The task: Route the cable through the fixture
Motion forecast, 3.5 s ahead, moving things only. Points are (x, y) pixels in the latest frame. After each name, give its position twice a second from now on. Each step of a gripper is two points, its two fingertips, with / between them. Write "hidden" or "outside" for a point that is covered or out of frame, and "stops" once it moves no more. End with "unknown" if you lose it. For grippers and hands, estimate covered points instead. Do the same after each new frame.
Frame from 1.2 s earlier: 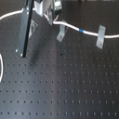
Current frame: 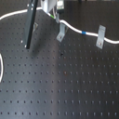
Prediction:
white cable with colored bands: (55, 18) (57, 17) (58, 16) (57, 16) (57, 16) (58, 15) (57, 15) (56, 16)
robot gripper: (58, 23)/(59, 20) (60, 21)/(61, 18) (61, 20)/(62, 18) (59, 17)/(60, 15) (59, 18)/(60, 15) (60, 18)/(62, 16) (60, 20)/(61, 17) (58, 20)/(60, 17)

